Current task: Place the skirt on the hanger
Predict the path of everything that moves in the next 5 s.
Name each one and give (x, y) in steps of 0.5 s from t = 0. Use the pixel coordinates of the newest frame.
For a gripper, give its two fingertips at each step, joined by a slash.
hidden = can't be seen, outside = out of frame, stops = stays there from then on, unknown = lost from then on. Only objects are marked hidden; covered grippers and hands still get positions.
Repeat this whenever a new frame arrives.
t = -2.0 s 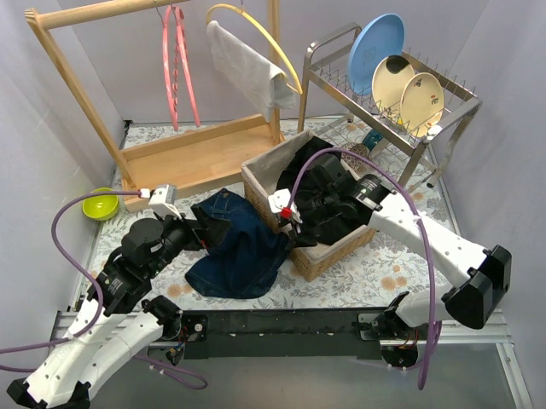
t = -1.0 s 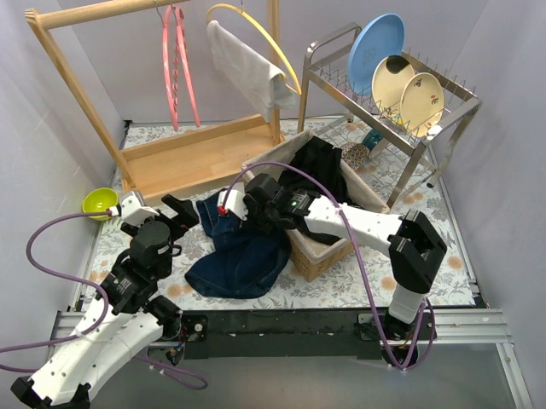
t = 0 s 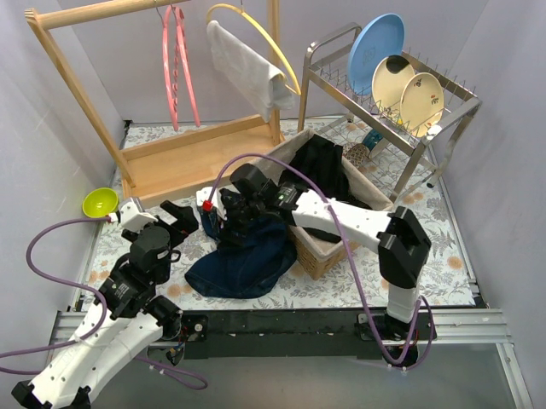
blue denim skirt: (241, 248) (242, 250) (249, 258) (251, 261) (251, 261) (227, 231) (195, 192) (183, 184) (207, 232) (211, 235) (218, 238)
robot's left gripper: (164, 224)/(188, 207) (160, 225)/(184, 208) (182, 227)/(205, 211) (196, 235)/(209, 220) (201, 255)/(211, 244) (201, 240)/(201, 240) (134, 166)/(134, 166) (82, 167)/(82, 167) (131, 221)/(131, 221) (142, 224)/(142, 224) (151, 227)/(151, 227)
robot's right gripper: (217, 248)/(216, 226) (227, 237)/(228, 233) (250, 225)/(250, 225) (276, 232)/(276, 232) (281, 223)/(281, 223) (279, 224)/(279, 224) (251, 163)/(251, 163) (250, 143)/(250, 143) (267, 203)/(267, 203) (261, 192)/(261, 192) (245, 190)/(245, 190)

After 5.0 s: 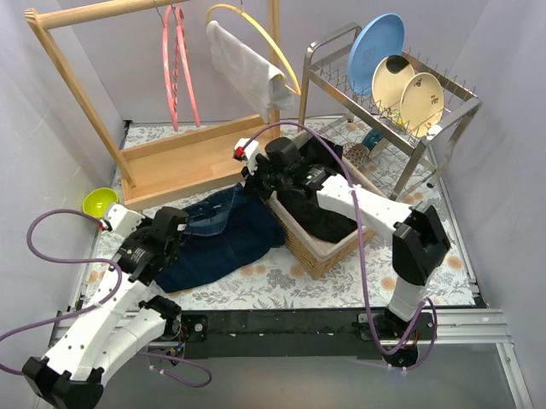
pink wavy hanger: (185, 64) (185, 64) (185, 64) (185, 64) (188, 61) (191, 59) (192, 57) (196, 54) (202, 51) (222, 82) (259, 144)
robot's left gripper: (151, 228)/(151, 228) (137, 246)/(140, 234) (130, 233)/(138, 203) (151, 207)/(171, 190) (151, 208)/(173, 194) (155, 212)/(177, 198) (158, 214)/(179, 200) (158, 213)/(179, 199) (159, 212)/(180, 198) (164, 206)/(187, 196) (182, 195)/(207, 201)
robot's right gripper: (245, 190)/(245, 190) (241, 183)/(244, 179) (240, 186)/(246, 176) (223, 122)/(231, 107) (186, 116)/(206, 103) (203, 99)/(213, 94) (206, 90)/(209, 89) (209, 80)/(212, 78) (223, 72)/(226, 70) (247, 106)/(250, 104) (303, 164)/(305, 162)

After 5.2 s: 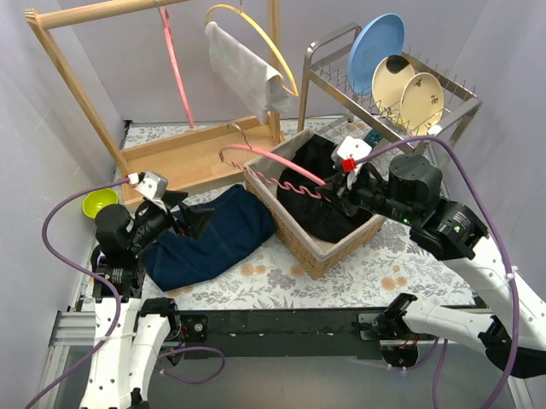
pink wavy hanger: (275, 170) (275, 216) (275, 246) (271, 248) (271, 243) (271, 237) (263, 234) (239, 226) (211, 220) (201, 218) (199, 222)
robot's left gripper: (190, 195)/(215, 210) (210, 210)/(227, 241) (221, 231)/(230, 257) (229, 255)/(229, 257) (231, 242)/(231, 244) (232, 240)/(232, 242) (230, 238)/(231, 240) (164, 189)/(196, 211) (170, 212)/(195, 215) (168, 223)/(189, 206) (152, 223)/(163, 205)
robot's right gripper: (316, 187)/(318, 184) (326, 224)/(327, 220) (328, 243)/(328, 239) (327, 238)/(327, 234) (296, 239)/(288, 215) (256, 240)/(251, 222) (251, 226)/(250, 223) (225, 212)/(225, 210) (189, 202)/(190, 201) stops

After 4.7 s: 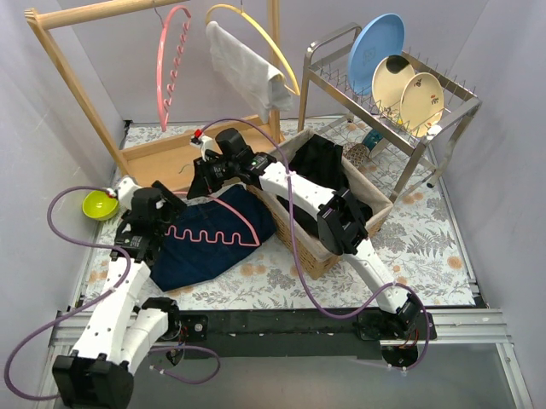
pink wavy hanger: (200, 217) (198, 225) (197, 230) (196, 227) (195, 218) stops
robot's left gripper: (160, 218)/(176, 200) (154, 221)/(165, 203) (155, 222)/(164, 208) (154, 225)/(163, 211) (150, 222)/(158, 207) (157, 229)/(165, 215) (155, 226)/(165, 212) (155, 231)/(167, 215) (155, 233)/(167, 216) (159, 247)/(169, 228) (162, 217)/(170, 203)
robot's right gripper: (188, 197)/(189, 196) (188, 203)/(189, 202) (188, 211)/(189, 210) (187, 211)/(188, 211) (186, 199)/(187, 198) (187, 196)/(188, 195) (186, 196)/(187, 196) stops

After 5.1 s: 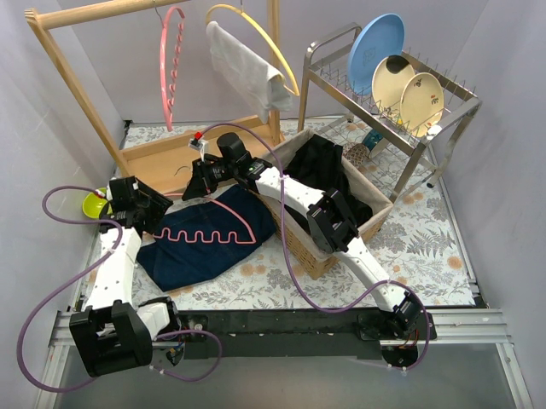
blue denim skirt: (208, 238) (208, 238) (208, 238) (208, 238) (208, 238) (207, 237) (201, 234) (203, 234) (210, 237) (208, 230) (215, 227)
pink wavy hanger: (195, 217) (191, 221) (190, 223) (190, 225) (189, 226) (189, 225) (191, 228) (202, 231) (214, 229) (214, 213) (219, 202)
robot's left gripper: (162, 218)/(170, 204) (158, 227)/(168, 210) (160, 231)/(170, 215) (160, 233)/(172, 213) (162, 233)/(169, 222) (161, 222)/(161, 222) (157, 217)/(157, 217) (152, 227)/(152, 227) (142, 256)/(142, 256) (142, 264)/(142, 264) (155, 276)/(165, 257)
robot's right gripper: (183, 198)/(184, 198) (180, 201)/(181, 200) (182, 204)/(183, 203) (183, 204)/(184, 203) (184, 207)/(186, 206) (185, 205)/(186, 204) (187, 206)/(188, 205) (197, 199)/(198, 199) (213, 207)/(215, 206) (213, 188)/(214, 186) (214, 184)/(215, 182)

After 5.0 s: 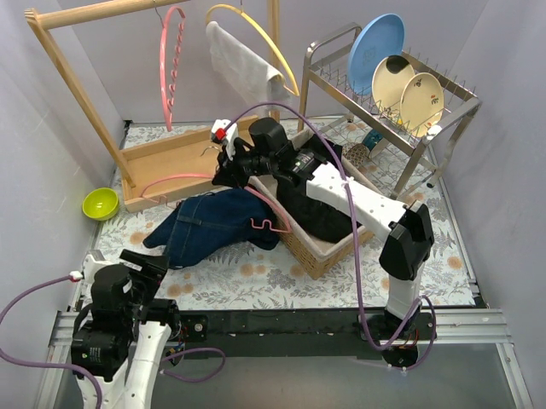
blue denim skirt: (215, 226) (222, 245) (224, 249) (224, 248) (225, 243) (227, 239) (224, 239) (223, 239) (222, 239) (221, 239) (215, 233)
pink wavy hanger: (218, 201) (234, 224) (238, 228) (238, 228) (235, 221) (232, 214) (228, 213) (226, 212) (225, 212) (223, 211) (209, 199)
robot's left gripper: (156, 276)/(165, 258) (182, 242)/(198, 231) (193, 239)/(204, 231) (201, 234)/(205, 231) (203, 223)/(203, 223) (221, 261)/(221, 261) (203, 256)/(213, 248) (194, 225)/(204, 216) (198, 219)/(202, 216) (201, 215)/(201, 215) (208, 207)/(208, 207)
robot's right gripper: (213, 182)/(214, 180) (224, 212)/(225, 210) (224, 213)/(225, 211) (225, 211)/(226, 209) (227, 207)/(228, 205) (223, 188)/(224, 187) (221, 187)/(221, 186) (218, 193)/(219, 191) (214, 194)/(215, 192) (214, 195)/(215, 193) (208, 183)/(208, 181)

